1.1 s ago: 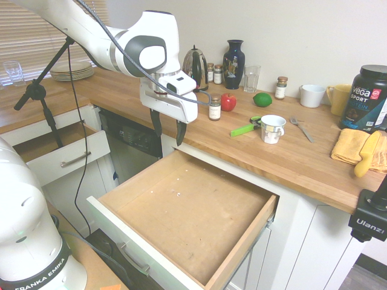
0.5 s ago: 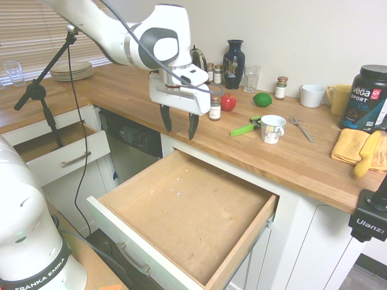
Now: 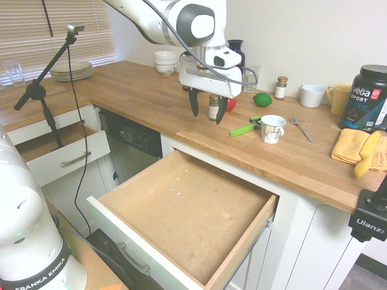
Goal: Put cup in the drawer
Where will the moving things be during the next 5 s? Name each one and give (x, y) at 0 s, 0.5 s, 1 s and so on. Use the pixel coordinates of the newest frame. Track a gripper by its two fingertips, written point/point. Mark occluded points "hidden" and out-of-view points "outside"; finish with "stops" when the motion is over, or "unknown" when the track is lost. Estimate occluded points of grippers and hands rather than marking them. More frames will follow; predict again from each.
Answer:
white patterned cup: (273, 129) (273, 129) (273, 129) (273, 129) (273, 129) (273, 129) (273, 129) (273, 129) (277, 131) (279, 131) (280, 122)
gripper: (220, 121)/(200, 114) (245, 113)/(226, 105) (265, 113)/(246, 105) (274, 116)/(256, 108) (274, 124)/(256, 116) (272, 133)/(255, 124) (273, 136)/(255, 127) (273, 135)/(261, 129) (272, 136)/(265, 133) (270, 134)/(270, 134) (273, 121)/(273, 121)

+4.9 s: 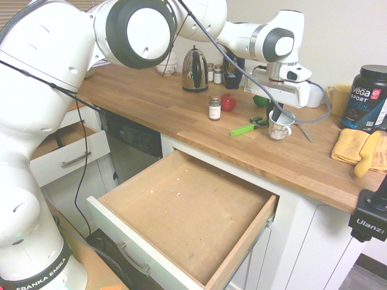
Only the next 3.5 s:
white patterned cup: (281, 124) (273, 115) (254, 113) (229, 133) (212, 159) (201, 192) (197, 205) (196, 208)
gripper: (272, 125)/(272, 125) (268, 113)/(268, 113) (247, 113)/(247, 113) (220, 133)/(220, 133) (204, 157)/(204, 157) (192, 189)/(192, 189) (187, 207)/(187, 207) (189, 207)/(189, 207)

